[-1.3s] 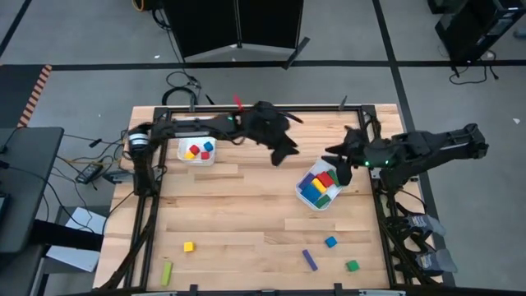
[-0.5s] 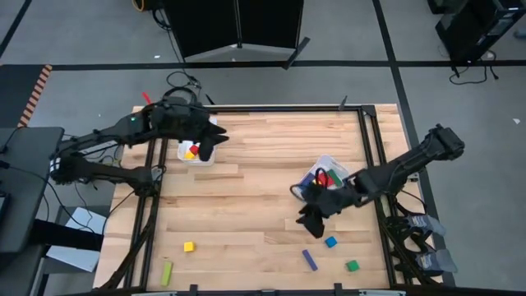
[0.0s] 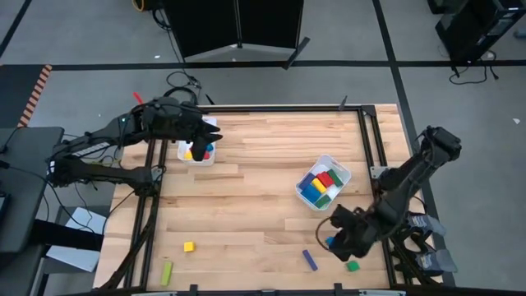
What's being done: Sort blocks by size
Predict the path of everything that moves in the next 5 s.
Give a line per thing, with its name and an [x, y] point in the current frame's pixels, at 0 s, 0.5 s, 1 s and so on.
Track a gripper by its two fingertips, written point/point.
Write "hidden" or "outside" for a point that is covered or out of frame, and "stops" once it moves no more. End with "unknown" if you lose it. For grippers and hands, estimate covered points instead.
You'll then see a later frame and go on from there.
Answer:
green cube: [353, 266] [353, 266] [353, 266] hidden hidden hidden hidden [336, 247] [278, 194] [228, 154] [211, 154]
robot's left gripper: [220, 130]/[222, 136] [220, 129]/[222, 135] [219, 129]/[222, 135] [219, 128]/[222, 135] [219, 128]/[222, 135] [219, 127]/[222, 134] [219, 126]/[222, 133] [222, 123]/[225, 130] [224, 112]/[225, 119] [203, 102]/[205, 108] [203, 103]/[205, 109]
robot's right gripper: [334, 244]/[340, 236] [331, 254]/[341, 245] [351, 273]/[362, 264] [352, 271]/[363, 261] [350, 269]/[361, 260] [350, 271]/[361, 262] [352, 267]/[357, 263] [339, 264]/[342, 257] [283, 177]/[285, 169] [215, 154]/[216, 147] [195, 147]/[199, 140]

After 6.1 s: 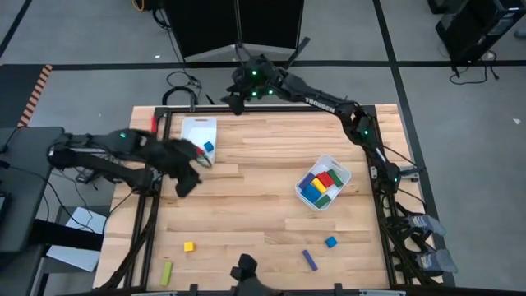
yellow cube: [189, 247] [189, 247] hidden hidden hidden hidden [201, 172] hidden hidden hidden hidden
robot's left gripper: [199, 175]/[201, 182] [192, 201]/[196, 215] [188, 218]/[191, 233] [188, 237]/[188, 254] [190, 242]/[192, 257] [189, 245]/[190, 253] [204, 189]/[207, 195] [198, 138]/[204, 140] [194, 131]/[203, 133] [204, 129]/[214, 134] [217, 132]/[222, 140]
robot's right gripper: [221, 100]/[227, 91] [235, 84]/[240, 74] [281, 97]/[287, 89] [305, 96]/[312, 88] [305, 97]/[312, 88] [305, 97]/[312, 88] [303, 102]/[308, 93] [298, 123]/[302, 113] [296, 139]/[300, 128] [301, 173]/[302, 159] [314, 219]/[311, 204]

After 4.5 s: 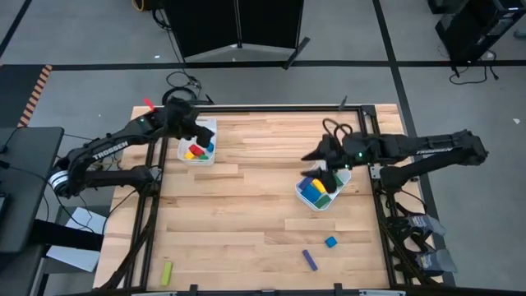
blue cube: [330, 242] [330, 242] [330, 242] hidden hidden hidden hidden hidden hidden [264, 163] [218, 134]
robot's left gripper: [204, 129]/[214, 134] [217, 132]/[222, 140] [223, 134]/[227, 142] [225, 138]/[227, 146] [204, 159]/[205, 165] [205, 162]/[206, 169] [205, 162]/[207, 169] [205, 162]/[207, 169] [205, 163]/[206, 170] [207, 151]/[205, 158] [196, 133]/[194, 139]
robot's right gripper: [301, 173]/[302, 159] [314, 219]/[311, 204] [330, 239]/[327, 223] [334, 254]/[330, 238] [330, 252]/[328, 236] [333, 251]/[329, 236] [333, 251]/[329, 238] [330, 247]/[328, 239] [323, 242]/[319, 234] [263, 160]/[262, 150] [215, 139]/[216, 131]

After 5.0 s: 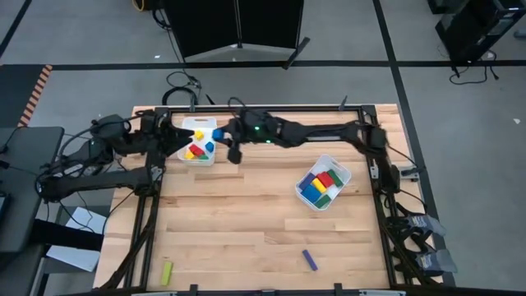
blue cube: [218, 134] [198, 135] [200, 140] [205, 140] stops
robot's left gripper: [196, 133]/[194, 139] [196, 131]/[194, 138] [196, 132]/[195, 138] [202, 152]/[207, 156] [210, 195]/[215, 197] [197, 250]/[208, 250] [162, 270]/[177, 275] [160, 270]/[174, 276] [164, 275]/[177, 281] [167, 274]/[176, 279] [175, 271]/[180, 274]
robot's right gripper: [215, 139]/[216, 131] [190, 136]/[193, 128] [202, 98]/[209, 88] [236, 67]/[241, 62] [280, 75]/[283, 69] [289, 81]/[291, 74] [289, 80]/[291, 74] [290, 77]/[292, 72] [289, 78]/[291, 73] [286, 82]/[288, 77] [285, 82]/[287, 78]

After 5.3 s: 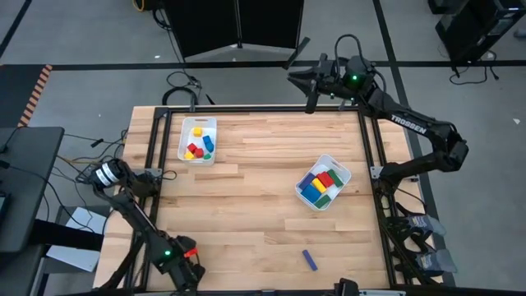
robot's left gripper: [182, 265]/[187, 268] [212, 241]/[216, 245] [251, 204]/[254, 209] [292, 160]/[293, 165] [322, 172]/[322, 178] [318, 169]/[318, 179] [268, 134]/[269, 142] [229, 129]/[230, 136] [225, 133]/[225, 140] stops
robot's right gripper: [287, 78]/[289, 74] [295, 74]/[296, 71] [306, 71]/[307, 68] [320, 72]/[321, 69] [323, 71]/[324, 68] [327, 80]/[328, 78] [315, 144]/[315, 142] [290, 228]/[291, 221] [302, 272]/[307, 263] [301, 268]/[311, 258] [304, 268]/[315, 260]

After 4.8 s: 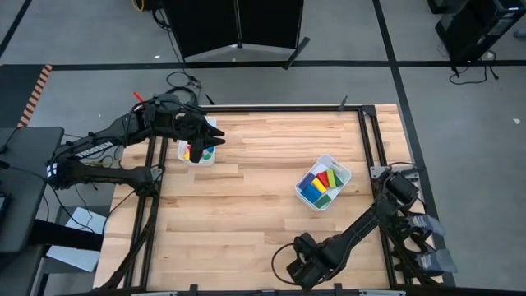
long purple block: hidden hidden hidden [238, 153] [247, 146] [256, 139] [298, 157] [323, 178] [323, 192] stops
robot's left gripper: [224, 134]/[225, 141] [224, 136]/[225, 143] [221, 133]/[221, 140] [206, 121]/[207, 127] [199, 112]/[201, 118] [199, 113]/[201, 118] [205, 120]/[208, 126] [207, 117]/[210, 123] [201, 133]/[202, 137] [195, 144]/[195, 144] [201, 150]/[201, 150]
robot's right gripper: [301, 266]/[313, 257] [307, 266]/[312, 262] [282, 255]/[285, 253] [236, 159]/[238, 157] [211, 136]/[212, 134] [226, 129]/[228, 127] [298, 164]/[300, 162] [325, 177]/[330, 167] [328, 164]/[328, 163] [336, 158]/[336, 158] [328, 166]/[328, 166]

